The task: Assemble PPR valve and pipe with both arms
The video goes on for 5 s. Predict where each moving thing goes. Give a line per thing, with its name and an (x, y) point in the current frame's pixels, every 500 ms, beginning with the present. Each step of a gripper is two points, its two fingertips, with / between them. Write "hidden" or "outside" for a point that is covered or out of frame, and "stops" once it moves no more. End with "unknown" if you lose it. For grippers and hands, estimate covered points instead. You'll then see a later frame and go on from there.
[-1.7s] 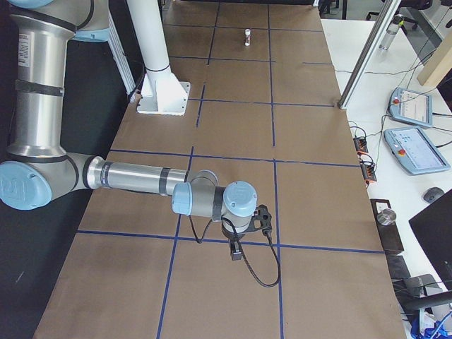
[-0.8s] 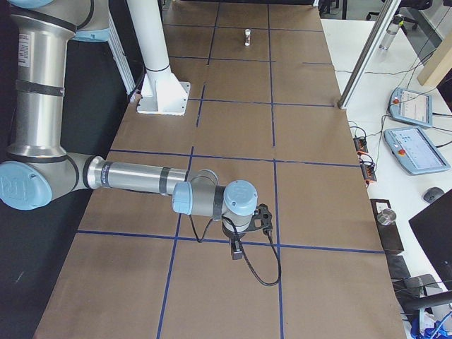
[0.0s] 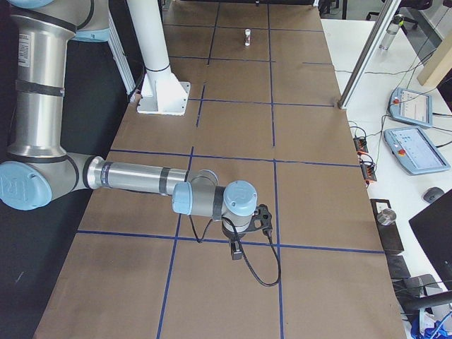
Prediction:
white PPR valve: (247, 37) (247, 37) (247, 37) (247, 37) (247, 37) (247, 37) (251, 42) (248, 64) (244, 85) (243, 93) (243, 94)
robot's left gripper: (260, 3)/(256, 9) (254, 18)/(253, 24) (249, 28)/(248, 34) (248, 30)/(246, 36) (247, 34)/(246, 36) (248, 33)/(247, 35) (251, 37)/(251, 40) (243, 57)/(245, 59) (241, 80)/(243, 83) (242, 89)/(245, 93) (242, 89)/(245, 92)

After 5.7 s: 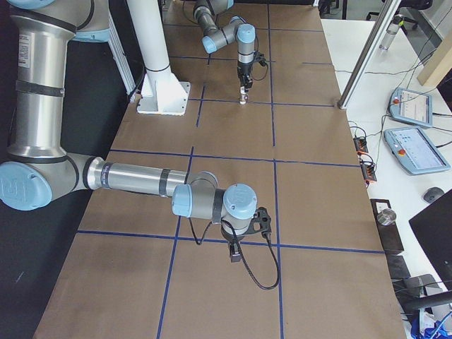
small metal pipe fitting: hidden hidden hidden hidden hidden hidden (239, 192) (239, 192) (239, 192) (239, 192) (244, 181)
robot's left gripper: (242, 89)/(245, 93) (240, 83)/(245, 92) (242, 66)/(244, 74) (252, 38)/(248, 46) (254, 10)/(250, 16) outside/(245, 0) stops
robot's right gripper: (229, 229)/(233, 255) (229, 229)/(233, 255) (231, 228)/(235, 253) (238, 218)/(242, 243) (245, 207)/(249, 230) (247, 194)/(249, 216) (243, 185)/(244, 205) (239, 180)/(241, 198) (238, 180)/(241, 195) (238, 185)/(239, 193) (242, 175)/(243, 181)

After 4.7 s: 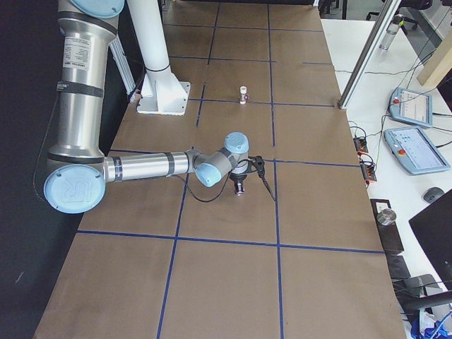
small metal pipe fitting: (239, 192) (248, 173) (254, 146) (252, 119) (251, 92) (249, 83) (249, 83) (246, 83) (244, 85) stops
robot's right gripper: (238, 186)/(239, 192) (247, 166)/(248, 171) (259, 134)/(259, 139) (258, 96)/(258, 101) (250, 80)/(251, 84) (248, 78)/(249, 81) (246, 79)/(248, 82) (243, 80)/(245, 83) (242, 82)/(243, 85) stops

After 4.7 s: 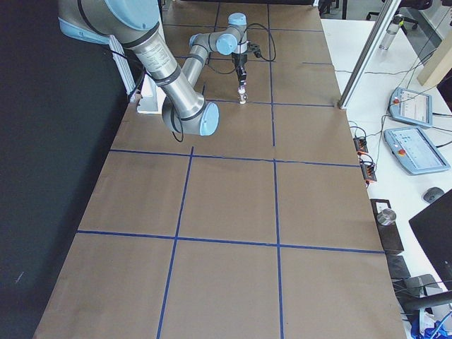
robot's right gripper: (240, 82)/(242, 85) (240, 83)/(241, 86) (239, 84)/(242, 88) (239, 79)/(244, 87) (254, 75)/(259, 86) (279, 98)/(285, 110) (290, 135)/(299, 151) (275, 191)/(287, 211) (245, 227)/(251, 253) (234, 230)/(239, 256) (232, 230)/(237, 256)

